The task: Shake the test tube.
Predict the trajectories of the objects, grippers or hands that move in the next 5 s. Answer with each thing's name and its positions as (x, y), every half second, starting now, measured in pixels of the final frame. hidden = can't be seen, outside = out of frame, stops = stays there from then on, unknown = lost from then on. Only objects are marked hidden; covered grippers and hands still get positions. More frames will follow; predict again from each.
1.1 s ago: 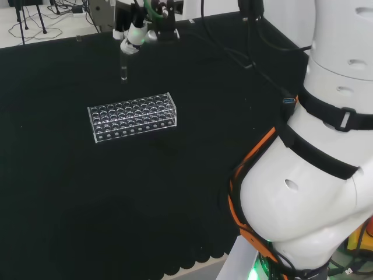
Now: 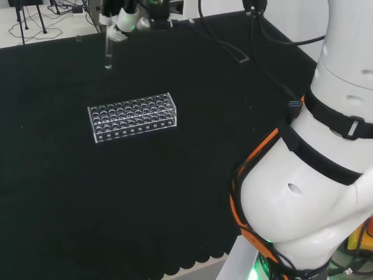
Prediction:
clear glass test tube: (109, 46) (111, 48) (150, 48) (172, 42) (163, 41) (131, 42) (123, 41) (138, 43) (140, 44) stops
robot's hand: (119, 32) (119, 35) (162, 34) (183, 29) (174, 28) (137, 30) (117, 26) (140, 30) (176, 27) (170, 27) (145, 33)

